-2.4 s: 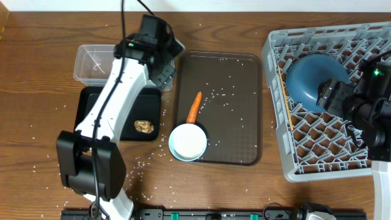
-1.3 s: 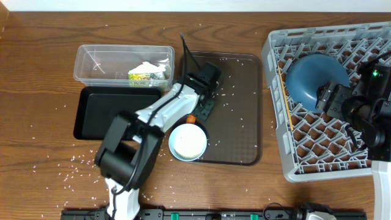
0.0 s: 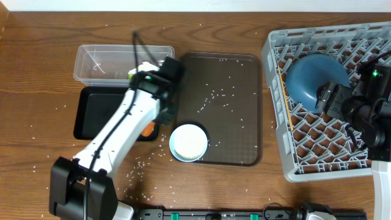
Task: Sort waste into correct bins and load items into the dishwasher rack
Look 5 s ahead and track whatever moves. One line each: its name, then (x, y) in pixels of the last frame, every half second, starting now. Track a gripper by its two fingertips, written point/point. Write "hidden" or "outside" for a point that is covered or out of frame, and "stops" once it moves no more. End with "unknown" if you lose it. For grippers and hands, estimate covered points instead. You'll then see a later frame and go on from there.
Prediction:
small light blue bowl: (188, 142) (188, 142) (188, 142) (188, 142) (188, 142) (188, 141) (170, 129) (135, 110) (123, 103) stops
white rice: (189, 143) (189, 143) (189, 143) (189, 143) (189, 143) (189, 142) hidden hidden (118, 125) stops
robot's left gripper: (149, 114)/(155, 116) (136, 116)/(147, 118) (155, 107)/(156, 107) (193, 136)/(205, 142) (202, 150)/(212, 155) (204, 152)/(205, 153) (201, 141)/(202, 141) (146, 106)/(147, 106) (129, 101)/(129, 101) (129, 102)/(129, 103) (131, 105)/(131, 105)

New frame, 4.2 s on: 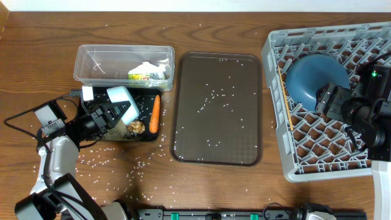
small light blue bowl: (123, 105) (123, 104) (125, 105) (124, 104) (132, 99) (176, 77) (220, 54) (267, 46) (284, 50) (283, 53) (284, 54)
robot's left gripper: (129, 102)/(129, 102) (130, 103)/(130, 104) (130, 105)/(130, 105) (130, 104)/(130, 104) (131, 103)/(132, 103) (142, 96)/(142, 96) (212, 59)/(213, 59) (283, 43)/(283, 43) (295, 52)/(295, 52) stops

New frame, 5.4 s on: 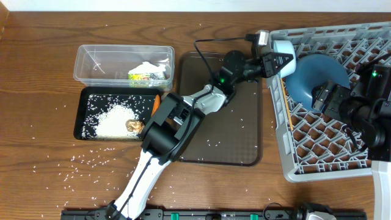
robot's left gripper: (293, 55)/(294, 55) (286, 60)/(295, 58) (267, 56)/(280, 51) (243, 52)/(259, 46) (144, 74)/(179, 75) (87, 107)/(132, 109) (81, 113)/(127, 114) stops
robot's right gripper: (314, 91)/(344, 103) (314, 91)/(344, 103) (314, 91)/(344, 103) (315, 91)/(343, 102) (302, 106)/(341, 101) (300, 126)/(340, 114) (301, 128)/(344, 114) (281, 140)/(317, 126) (271, 137)/(303, 122) stops

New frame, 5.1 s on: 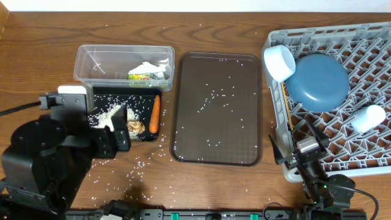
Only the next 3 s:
robot's left gripper: (79, 105)/(125, 106) (108, 97)/(146, 103) (110, 124)/(145, 129) (119, 127)/(151, 131) stops

